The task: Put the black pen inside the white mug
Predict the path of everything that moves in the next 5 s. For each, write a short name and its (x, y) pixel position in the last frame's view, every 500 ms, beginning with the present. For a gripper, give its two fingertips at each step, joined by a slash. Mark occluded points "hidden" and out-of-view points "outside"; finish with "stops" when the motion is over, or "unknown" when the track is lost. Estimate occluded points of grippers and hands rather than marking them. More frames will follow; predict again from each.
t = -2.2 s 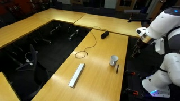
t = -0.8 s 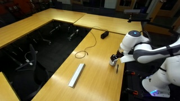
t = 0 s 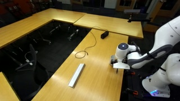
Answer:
gripper: (121, 66)/(113, 65) (122, 69)/(114, 68) (121, 71)/(114, 70) (121, 71)/(114, 70) (120, 71)/(113, 70) (121, 71)/(114, 70) (121, 71)/(114, 70) (121, 71)/(114, 70) (121, 71)/(114, 70) (121, 70)/(114, 69) (120, 70)/(116, 69)

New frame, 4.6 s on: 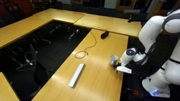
black pen: (117, 69) (117, 69) (118, 69) (116, 76) (114, 82) (112, 88) hidden hidden hidden hidden (121, 47)
gripper: (121, 70)/(114, 69) (120, 70)/(116, 69) (117, 70)/(116, 70) (116, 73)/(116, 72) (115, 77)/(114, 77) (112, 89)/(111, 89) (107, 76)/(105, 76) (107, 64)/(106, 64) (116, 56)/(115, 56) (121, 51)/(120, 51) (121, 50)/(120, 50)

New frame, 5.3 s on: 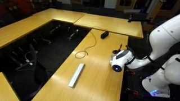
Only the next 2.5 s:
black pen: (120, 48) (115, 47) (115, 49) (116, 52) (115, 55) (115, 58)
gripper: (120, 51)/(119, 51) (114, 49)/(113, 49) (115, 51)/(114, 51) (116, 54)/(115, 53) (116, 57)/(114, 56) (117, 61)/(111, 58)

